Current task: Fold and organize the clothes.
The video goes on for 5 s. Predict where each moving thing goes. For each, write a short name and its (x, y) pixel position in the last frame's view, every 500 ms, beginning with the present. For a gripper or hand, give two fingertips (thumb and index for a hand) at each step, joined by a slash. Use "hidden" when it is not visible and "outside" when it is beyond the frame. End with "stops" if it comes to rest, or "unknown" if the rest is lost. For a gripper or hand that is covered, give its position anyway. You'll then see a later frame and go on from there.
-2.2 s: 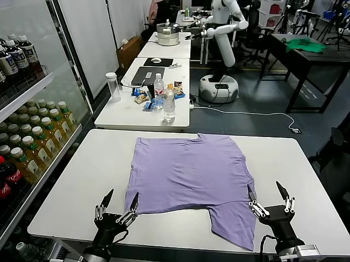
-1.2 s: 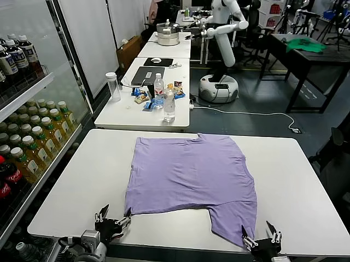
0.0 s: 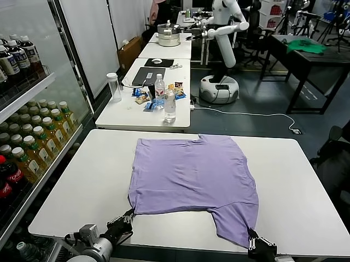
purple T-shirt: (195, 180) (196, 179) (196, 174) (195, 167) (193, 164) (193, 163) (194, 164) (194, 164) (195, 166) (197, 171) (200, 182)
left gripper: (133, 208)/(135, 209) (133, 197)/(135, 197) (133, 186)/(135, 186) (135, 177)/(137, 178) (136, 172)/(139, 172) (134, 173)/(143, 171) (134, 180)/(150, 178) (134, 182)/(148, 181) (135, 184)/(143, 184) (135, 189)/(140, 188) (134, 201)/(136, 201)
right gripper: (248, 228)/(250, 228) (254, 218)/(256, 218) (259, 197)/(261, 197) (258, 173)/(261, 173) (249, 159)/(253, 158) (246, 163)/(256, 160) (248, 175)/(266, 173) (247, 181)/(261, 182) (250, 185)/(258, 186) (256, 190)/(260, 191) (264, 205)/(267, 206)

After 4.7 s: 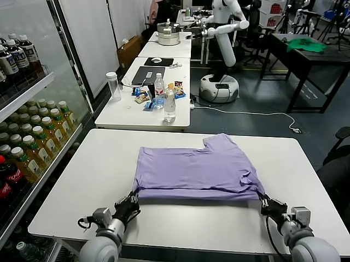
purple T-shirt: (198, 172) (202, 189) (202, 197) (202, 197) (202, 197) (202, 197) (202, 197) (203, 197) (204, 197) (205, 199) (203, 206)
left gripper: (136, 191)/(138, 190) (132, 208)/(135, 208) (124, 206)/(133, 207) (125, 182)/(141, 183) (129, 166)/(148, 168) (135, 164)/(151, 165) (139, 165)/(149, 166) (141, 166)/(146, 166) (141, 166)/(144, 166) (143, 174)/(145, 174) (143, 185)/(145, 185)
right gripper: (258, 193)/(261, 193) (269, 213)/(271, 214) (269, 212)/(280, 211) (251, 176)/(269, 174) (235, 153)/(255, 151) (226, 149)/(241, 147) (224, 152)/(232, 149) (230, 151)/(234, 150) (237, 149)/(240, 149) (250, 158)/(253, 158) (258, 177)/(261, 177)
human hand: outside outside outside outside outside outside outside outside outside (346, 136)/(342, 136) (334, 128)/(329, 129)

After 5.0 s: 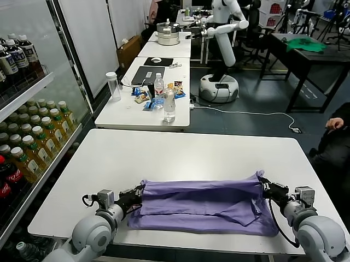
purple T-shirt: (203, 206) (203, 207) (203, 207) (203, 207) (201, 207) (184, 204) (159, 200) (159, 200) (159, 200) (151, 198) (135, 195)
left gripper: (143, 185)/(145, 185) (138, 181)/(149, 182) (130, 192)/(151, 194) (130, 198)/(147, 198) (136, 199)/(141, 199) (120, 194)/(123, 194) (93, 185)/(97, 185) (85, 181)/(104, 179) (91, 187)/(109, 184) (92, 186)/(99, 185) (78, 178)/(82, 177)
right gripper: (258, 177)/(261, 177) (254, 182)/(265, 181) (252, 194)/(273, 190) (251, 197)/(273, 194) (252, 198)/(275, 194) (252, 196)/(275, 193) stops
human hand: (334, 128)/(329, 129) (329, 124)/(324, 124) (331, 127)/(326, 127) (332, 128)/(327, 128) (328, 123)/(323, 123) (324, 117)/(319, 117) (326, 121)/(321, 122) (347, 142)/(343, 142) outside (325, 123)/(321, 123) (325, 117)/(319, 118)

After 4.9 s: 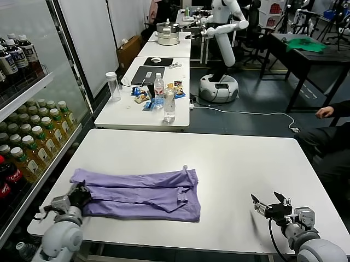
purple T-shirt: (138, 196) (121, 191) (144, 190) (151, 191) (156, 193) (156, 193) (155, 193) (154, 193) (151, 192) (118, 183) (127, 178)
left gripper: (81, 182)/(85, 181) (67, 163)/(71, 162) (126, 163)/(130, 162) (165, 170)/(168, 169) (174, 170)/(186, 166) (130, 174)/(149, 173) (126, 181)/(142, 180) (122, 189)/(135, 188) (123, 190)/(127, 190) (90, 173)/(93, 173) (111, 167)/(115, 167)
human hand: (324, 116)/(319, 117) (325, 118)/(320, 119) (344, 142)/(339, 140) outside outside outside outside outside outside outside outside

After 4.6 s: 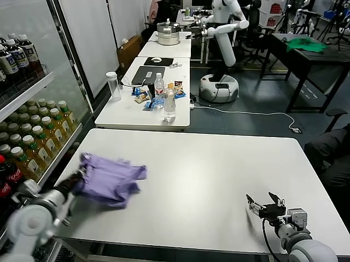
purple T-shirt: (110, 181) (131, 178) (153, 174) (171, 177) (176, 182) (176, 182) (177, 181) (192, 176) (215, 169) (219, 168) (219, 168)
left gripper: (82, 169)/(85, 169) (119, 167)/(123, 167) (155, 165)/(160, 165) (183, 162)/(192, 164) (154, 157)/(173, 168) (113, 163)/(136, 169) (96, 171)/(120, 171) (94, 172)/(118, 172) (98, 170)/(122, 171) (106, 171)/(130, 172) (112, 171)/(135, 173)
right gripper: (246, 194)/(269, 192) (245, 192)/(268, 189) (245, 190)/(267, 187) (243, 186)/(265, 184) (226, 181)/(247, 178) (203, 179)/(221, 177) (200, 180)/(208, 178) (216, 171)/(220, 168) (240, 157)/(247, 156) (255, 161)/(272, 159) (261, 166)/(286, 163)

